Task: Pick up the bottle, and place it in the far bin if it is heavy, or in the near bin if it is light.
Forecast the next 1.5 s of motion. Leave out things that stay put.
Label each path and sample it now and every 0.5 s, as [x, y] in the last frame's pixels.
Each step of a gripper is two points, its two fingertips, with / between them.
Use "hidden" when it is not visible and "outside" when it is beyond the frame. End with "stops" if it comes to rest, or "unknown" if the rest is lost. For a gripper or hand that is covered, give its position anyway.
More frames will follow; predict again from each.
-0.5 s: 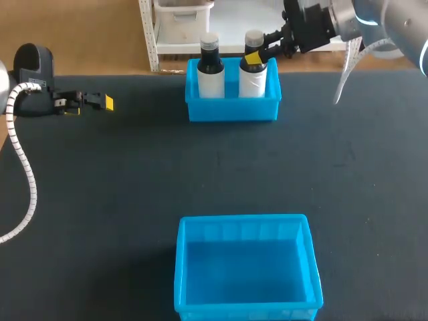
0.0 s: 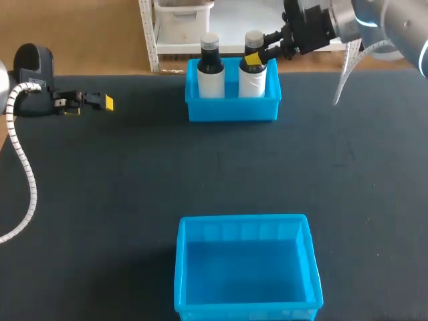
robot's right gripper: [246, 60]/[247, 51] [248, 61]/[248, 52] [250, 60]/[252, 40] [270, 56]/[271, 36]

